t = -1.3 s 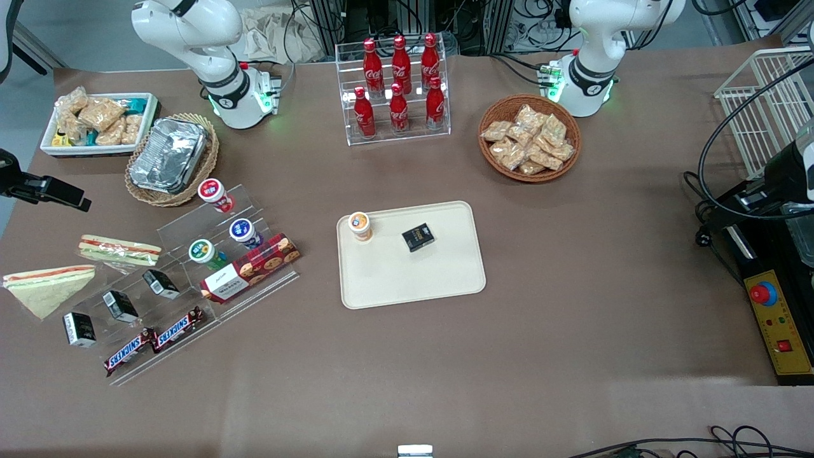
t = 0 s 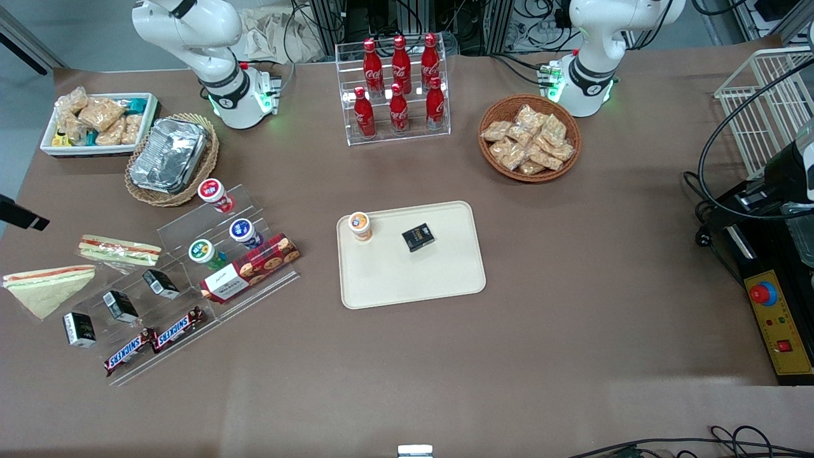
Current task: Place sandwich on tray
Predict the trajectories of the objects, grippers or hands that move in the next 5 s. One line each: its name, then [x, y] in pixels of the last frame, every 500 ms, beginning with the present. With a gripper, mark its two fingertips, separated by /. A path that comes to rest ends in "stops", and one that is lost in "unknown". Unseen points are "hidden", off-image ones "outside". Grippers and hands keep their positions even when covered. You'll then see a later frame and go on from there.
wrapped triangular sandwich: [48, 288] [48, 288] [48, 288] [48, 288] [48, 288] [48, 288] [48, 288] [48, 288] [50, 288] [40, 293] [23, 306]
black gripper: [46, 228]/[47, 220] [33, 253]/[35, 245] [20, 278]/[23, 270] [13, 294]/[15, 286] [13, 296]/[16, 288] [13, 299]/[16, 291] [19, 301]/[21, 292] [35, 302]/[33, 290] [50, 302]/[45, 288] [35, 303]/[34, 291] [14, 309]/[20, 293]

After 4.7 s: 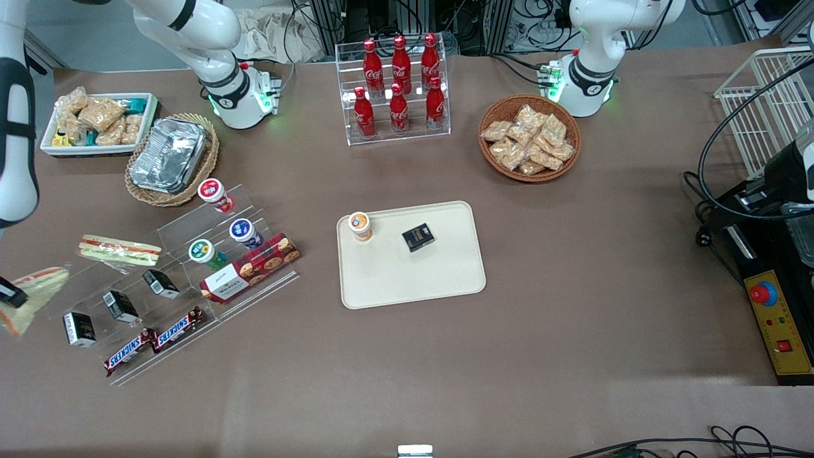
wrapped triangular sandwich: [31, 296] [18, 312] [140, 303] [261, 281] [339, 265] [380, 265] [410, 273] [416, 281] stops
black gripper: [23, 304]/[25, 293] [8, 313]/[17, 293] [126, 301]/[137, 286] [245, 279]/[259, 268] [326, 266]/[340, 257] [374, 270]/[385, 258] [407, 277]/[415, 265] [415, 288]/[421, 274] [402, 296]/[411, 281] [341, 280]/[352, 268] [236, 271]/[251, 260]

